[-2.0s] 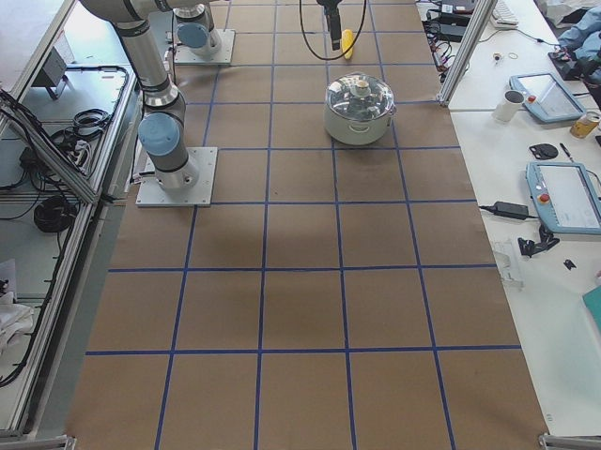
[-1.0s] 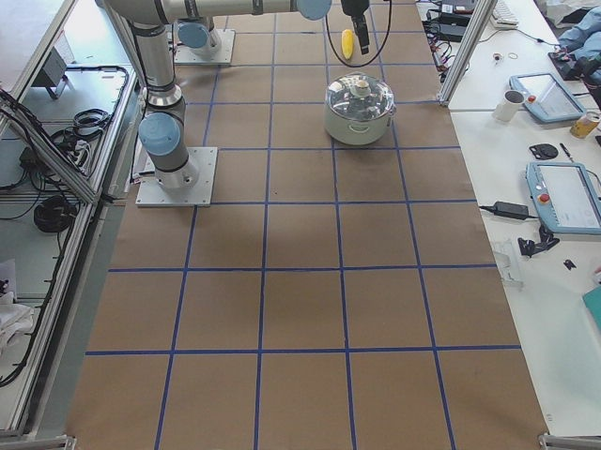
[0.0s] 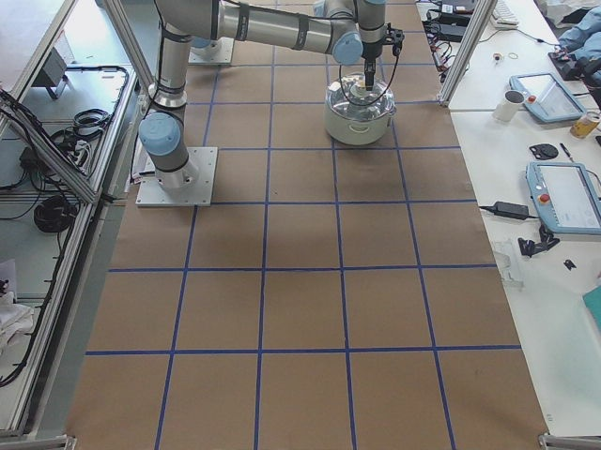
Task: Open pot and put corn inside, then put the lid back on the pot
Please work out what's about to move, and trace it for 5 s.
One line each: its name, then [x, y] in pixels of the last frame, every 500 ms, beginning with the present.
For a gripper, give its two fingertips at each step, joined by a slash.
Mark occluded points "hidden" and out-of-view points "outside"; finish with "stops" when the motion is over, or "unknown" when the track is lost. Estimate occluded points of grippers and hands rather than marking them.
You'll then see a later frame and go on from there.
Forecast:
glass pot lid: [360, 96] [360, 96] [360, 96] [360, 96] [360, 95] [363, 93] [365, 91] [366, 99] [363, 126] [362, 142] [362, 145]
robot's left gripper: [337, 4]/[356, 8] [335, 24]/[354, 30] [335, 30]/[353, 36] [340, 33]/[358, 36] [339, 36]/[358, 39] [339, 41]/[358, 44] [343, 44]/[352, 46] [347, 30]/[356, 30] [353, 19]/[361, 19] [358, 34]/[366, 33] [359, 52]/[368, 50]
robot's right gripper: [370, 71]/[370, 89] [368, 74]/[366, 93] [364, 77]/[362, 95] [363, 84]/[362, 96] [362, 85]/[362, 95] [362, 84]/[361, 94] [364, 75]/[364, 84] [367, 86]/[368, 95] [365, 116]/[367, 126] [365, 128]/[368, 139] [365, 130]/[368, 141]

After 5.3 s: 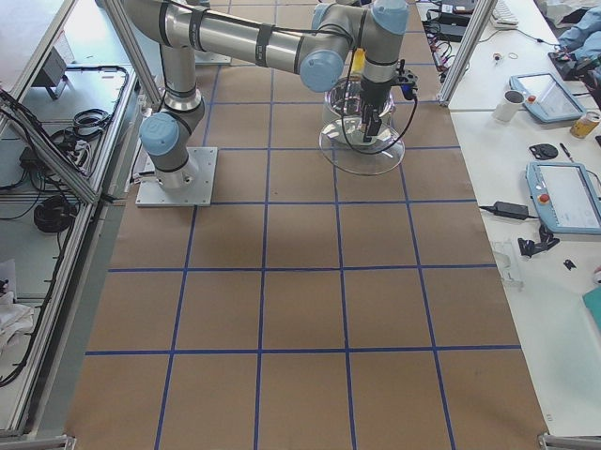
glass pot lid: [362, 147] [362, 147] [362, 147] [362, 147] [362, 147] [365, 141] [369, 133] [370, 117] [370, 101] [369, 88] [364, 92]
yellow corn cob: [358, 59] [359, 76] [360, 90] [362, 97] [363, 103] stops
robot's left gripper: [359, 61]/[367, 60] [363, 75]/[371, 73] [362, 88]/[371, 87] [362, 90]/[370, 88] [356, 90]/[372, 86] [355, 82]/[374, 78] [361, 61]/[380, 59] [365, 36]/[378, 39] [356, 2]/[363, 12] outside outside
robot's right gripper: [365, 130]/[368, 142] [365, 130]/[368, 142] [365, 130]/[368, 142] [365, 130]/[367, 141] [365, 130]/[367, 142] [365, 129]/[367, 140] [372, 117]/[375, 128] [381, 81]/[383, 91] [376, 68]/[376, 77] [371, 76]/[370, 85] [366, 80]/[365, 89]

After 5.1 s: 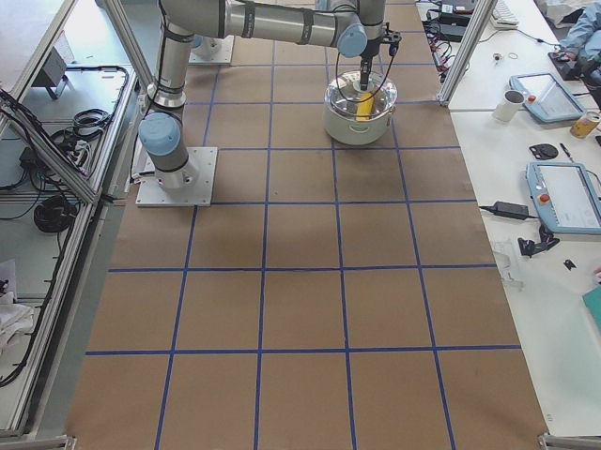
robot's right gripper: [366, 81]/[364, 90] [364, 81]/[363, 90] [363, 83]/[362, 91] [363, 83]/[361, 92] [364, 82]/[362, 92] [364, 79]/[362, 93] [363, 83]/[361, 92] [361, 85]/[360, 93] [362, 83]/[360, 94] [365, 67]/[364, 83] [358, 51]/[361, 68]

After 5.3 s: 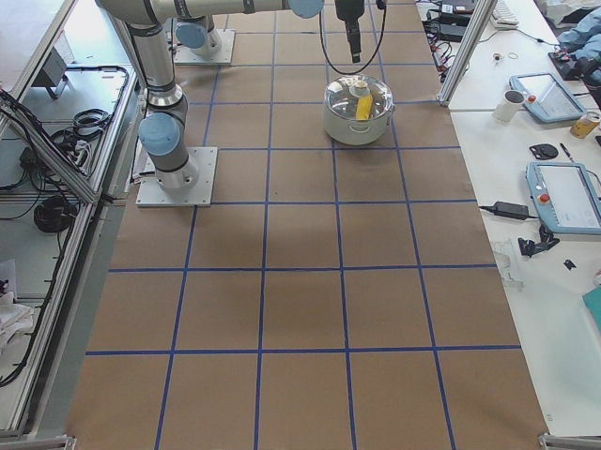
robot's right gripper: [353, 44]/[356, 62] [347, 42]/[350, 61] [341, 43]/[343, 62] stops

